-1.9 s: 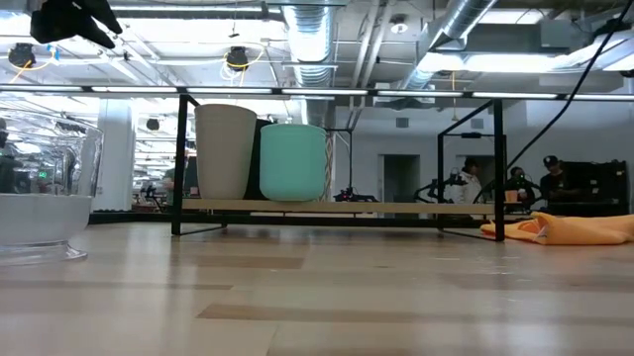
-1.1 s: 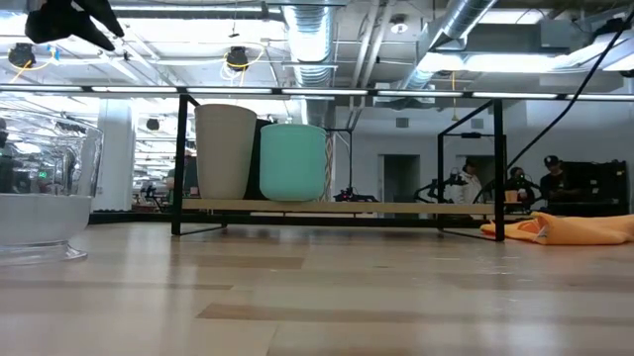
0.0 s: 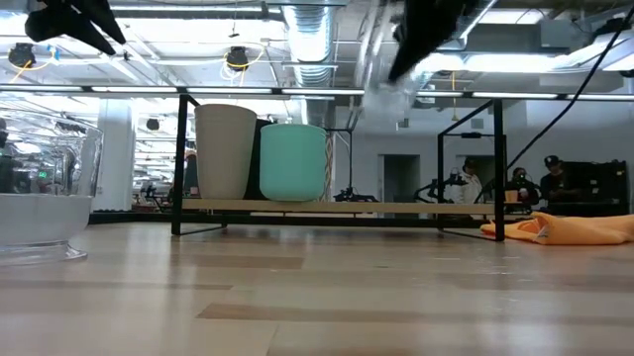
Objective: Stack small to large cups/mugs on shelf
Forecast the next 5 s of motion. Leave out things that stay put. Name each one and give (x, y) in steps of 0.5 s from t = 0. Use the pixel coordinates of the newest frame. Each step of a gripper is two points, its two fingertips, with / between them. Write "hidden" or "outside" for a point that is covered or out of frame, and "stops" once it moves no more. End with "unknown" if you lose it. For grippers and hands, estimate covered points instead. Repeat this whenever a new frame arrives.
small clear glass mug: (389, 90) (383, 151) (377, 173) (373, 173) stops
large clear glass mug: (42, 183) (42, 183) (42, 183) (42, 183) (42, 183) (42, 183) (42, 183) (42, 183) (42, 183) (44, 183) (54, 181)
robot's left gripper: (115, 55)/(124, 46) (115, 55)/(123, 46) (115, 55)/(123, 46) (116, 55)/(123, 46) (116, 55)/(123, 46) (116, 55)/(123, 46) (116, 54)/(123, 45) (115, 51)/(122, 41) (115, 51)/(121, 40) (103, 58)/(109, 48) (103, 58)/(109, 48)
robot's right gripper: (391, 76)/(391, 76) (386, 149)/(386, 149) (375, 162)/(375, 162) (372, 160)/(371, 160) (369, 159)/(369, 160) (365, 157)/(364, 158) (355, 123)/(356, 128) outside outside outside (36, 140)/(68, 142)

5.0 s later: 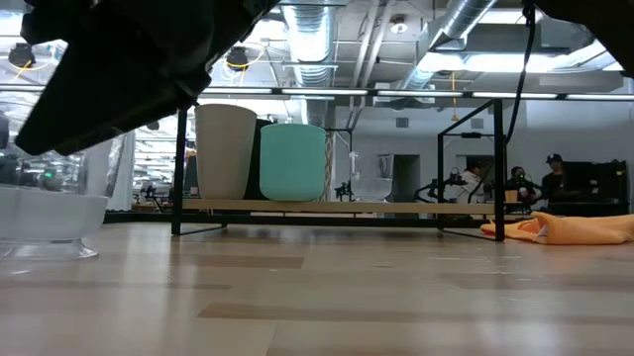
large clear glass mug: (54, 181) hidden hidden hidden hidden hidden hidden (400, 105) (395, 125) (389, 150) (385, 153)
robot's right gripper: (33, 138)/(66, 141) (91, 164)/(96, 164) outside outside outside outside outside (403, 29)/(403, 30) (381, 129)/(381, 129) (374, 140)/(374, 140) (377, 145)/(377, 145)

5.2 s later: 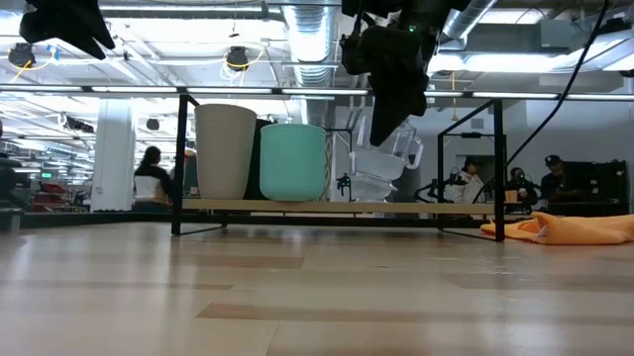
large clear glass mug: (383, 151) (382, 150) (380, 148) (384, 155) (385, 165) (384, 172) stops
robot's left gripper: (105, 59)/(113, 51) (105, 59)/(113, 51) (105, 59)/(113, 51) (105, 59)/(113, 51) (106, 58)/(113, 49) (107, 58)/(114, 48) (134, 21)/(138, 6) outside outside outside (122, 44)/(123, 33)
robot's right gripper: (373, 143)/(374, 144) (372, 143)/(373, 144) (369, 143)/(370, 143) (374, 149)/(375, 150) (373, 149)/(376, 151) (357, 133)/(364, 139) (341, 19)/(348, 43) outside outside outside outside

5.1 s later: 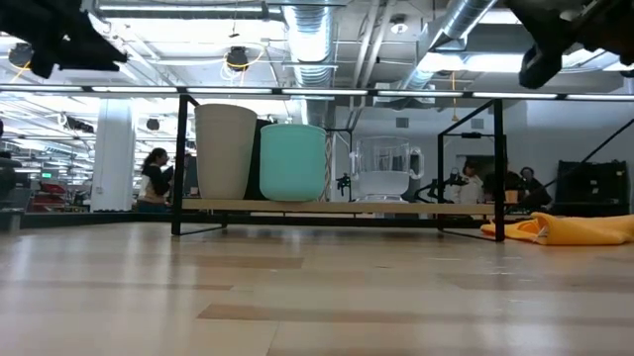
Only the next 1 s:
robot's left gripper: (119, 67)/(124, 59) (160, 99)/(163, 88) (176, 99)/(172, 90)
robot's right gripper: outside/(507, 3) (494, 13)/(476, 43) (478, 75)/(466, 96)

